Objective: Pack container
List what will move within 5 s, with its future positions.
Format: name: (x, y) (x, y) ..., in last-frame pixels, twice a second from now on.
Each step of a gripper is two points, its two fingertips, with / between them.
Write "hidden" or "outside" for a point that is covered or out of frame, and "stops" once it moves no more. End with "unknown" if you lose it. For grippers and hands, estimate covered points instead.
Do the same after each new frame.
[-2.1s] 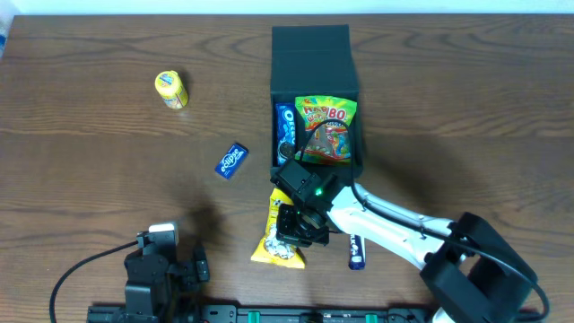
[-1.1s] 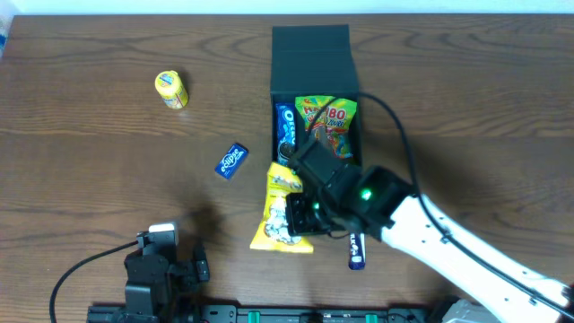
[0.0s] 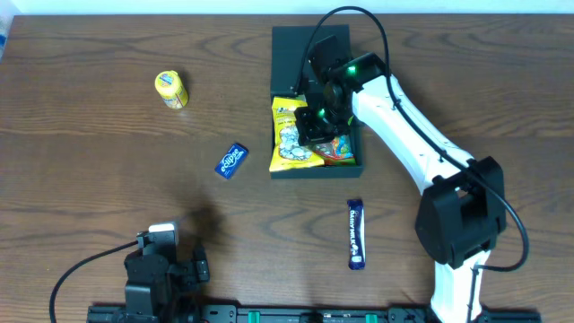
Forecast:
right gripper: (300, 134)/(309, 133) (298, 132)/(308, 131) (298, 134)/(309, 133) (294, 136)/(317, 132) (287, 139)/(329, 131) (308, 165)/(359, 157) (330, 208)/(380, 206) (336, 228)/(383, 231) (333, 230)/(379, 233) (334, 230)/(376, 232) (337, 230)/(374, 232)

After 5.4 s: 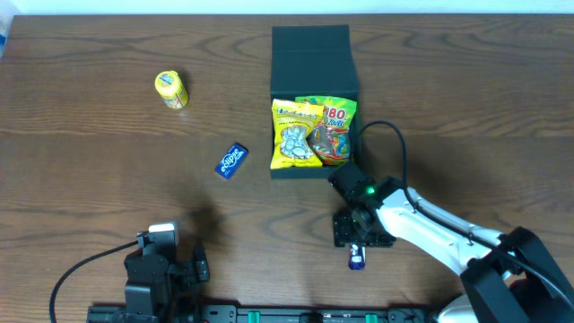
Dairy Milk chocolate bar: (356, 234) (356, 234) (356, 235) (356, 235) (357, 236) (358, 238) (339, 200) (330, 153) (332, 102) (327, 104) (323, 106)
right gripper: (339, 231)/(372, 231) (343, 232)/(369, 232) (346, 233)/(366, 232) (349, 234)/(363, 233) (349, 236)/(364, 233) (350, 238)/(365, 234) (337, 209)/(348, 197) (337, 162)/(338, 146) (337, 108)/(336, 94) (333, 111)/(332, 96) (328, 113)/(327, 99)

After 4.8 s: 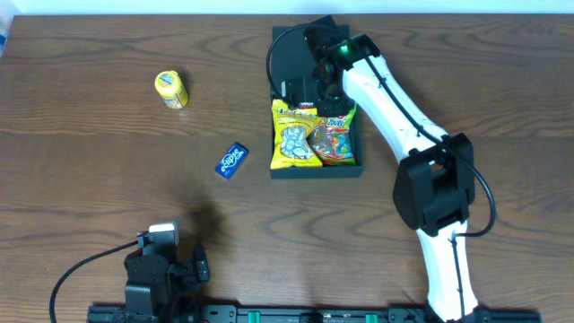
left gripper: (148, 244)/(199, 244) (148, 244)/(199, 244) (148, 244)/(199, 244) (148, 244)/(199, 244) (148, 244)/(199, 244) (148, 244)/(199, 244) (148, 244)/(199, 244) (148, 244)/(199, 244) (148, 244)/(199, 244) (149, 239)/(201, 239) (154, 217)/(209, 216)
right gripper: (330, 112)/(329, 98) (326, 115)/(325, 101) (325, 117)/(324, 102) (326, 125)/(324, 92) (331, 120)/(328, 79) (352, 112)/(362, 62) (384, 162)/(403, 108) (395, 196)/(401, 154) (403, 223)/(399, 189) stops

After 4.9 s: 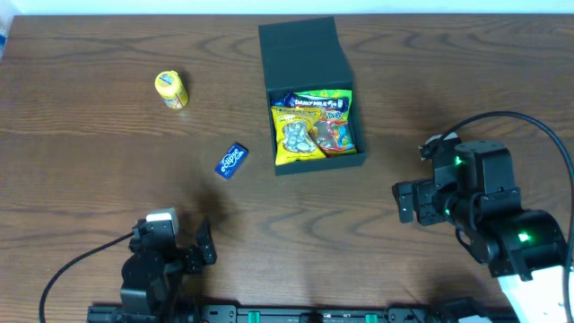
left gripper: (152, 221)/(206, 220) (162, 201)/(220, 202) (172, 182)/(233, 183) (178, 174)/(242, 178) (165, 143)/(223, 142) (157, 117)/(209, 114) (155, 105)/(203, 99) (154, 100)/(200, 93) (157, 95)/(201, 89) (155, 95)/(193, 89) (158, 94)/(186, 89)

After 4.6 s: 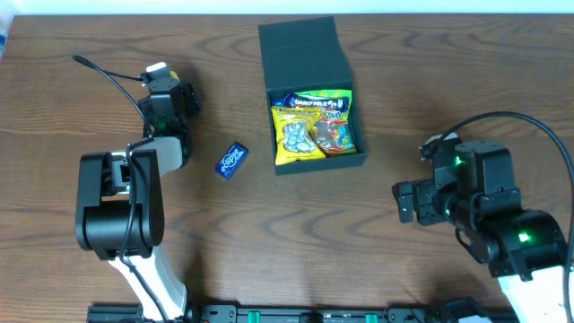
small yellow bottle: (171, 90) (171, 90) (171, 90) hidden hidden (283, 74) (320, 106) (342, 126) (342, 130) (344, 133) (347, 135)
left gripper: (154, 95)/(191, 89) (159, 94)/(185, 89) (159, 94)/(185, 89) (165, 89)/(192, 85) (183, 78)/(215, 78) (257, 72)/(294, 72) (301, 101)/(332, 100) (329, 120)/(354, 118) (330, 124)/(355, 123) (331, 127)/(357, 126) (334, 129)/(360, 128)

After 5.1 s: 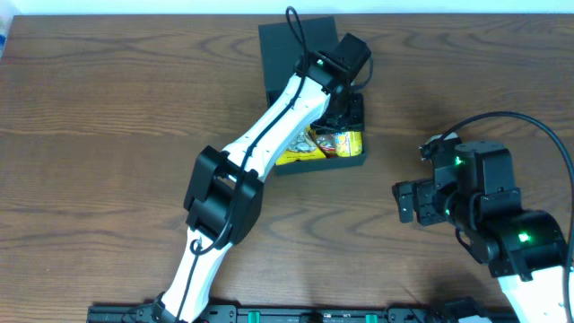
left gripper: (335, 129)/(361, 128) (333, 131)/(359, 130) (327, 133)/(361, 131) (317, 130)/(362, 129) (305, 114)/(350, 119) (293, 113)/(340, 122) (264, 129)/(315, 144) (235, 175)/(283, 193) (202, 165)/(248, 180) (205, 156)/(247, 172) (212, 153)/(249, 169)

